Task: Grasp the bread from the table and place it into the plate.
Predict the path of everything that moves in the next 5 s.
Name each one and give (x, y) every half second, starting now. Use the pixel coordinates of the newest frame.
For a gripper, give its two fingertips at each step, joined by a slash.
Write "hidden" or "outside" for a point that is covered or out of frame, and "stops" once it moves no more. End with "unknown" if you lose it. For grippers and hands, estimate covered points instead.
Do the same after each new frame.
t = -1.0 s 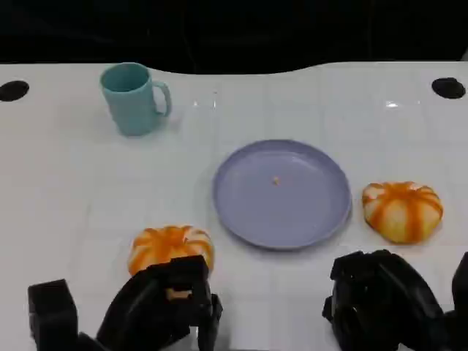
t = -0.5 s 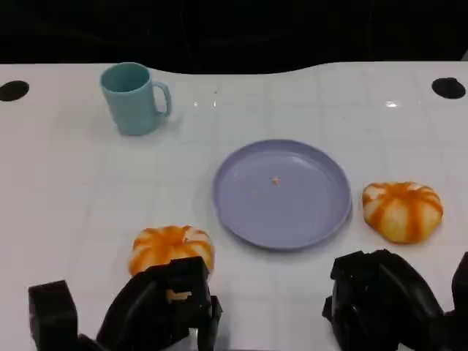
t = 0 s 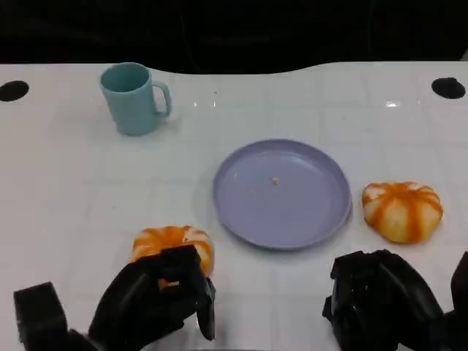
orange striped bread bun: (171, 261) (171, 261) (171, 261) (171, 261) (171, 261) (171, 261) (175, 255) (177, 250) (175, 247) (174, 231) (191, 212)
left gripper: (210, 339)/(206, 300) (205, 329)/(209, 265) (201, 319)/(212, 230) (194, 313)/(212, 210) (184, 311)/(208, 213) (175, 309)/(203, 216) (181, 299)/(201, 222) (185, 290)/(198, 227) (184, 280)/(195, 228) (182, 261)/(192, 214) (198, 241)/(209, 194)

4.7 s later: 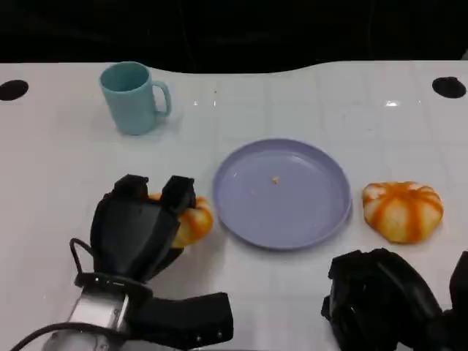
orange striped bread bun: (173, 222) (203, 205) (233, 188) (263, 172) (264, 188) (266, 205) stops
left gripper: (181, 251)/(192, 204) (209, 235)/(221, 188) (236, 219)/(251, 172) (264, 203)/(280, 156) (263, 212)/(288, 153) (262, 221)/(297, 150) (266, 232)/(299, 153) (270, 236)/(284, 186) (239, 279)/(249, 238) (208, 329)/(214, 287) (209, 346)/(203, 302)

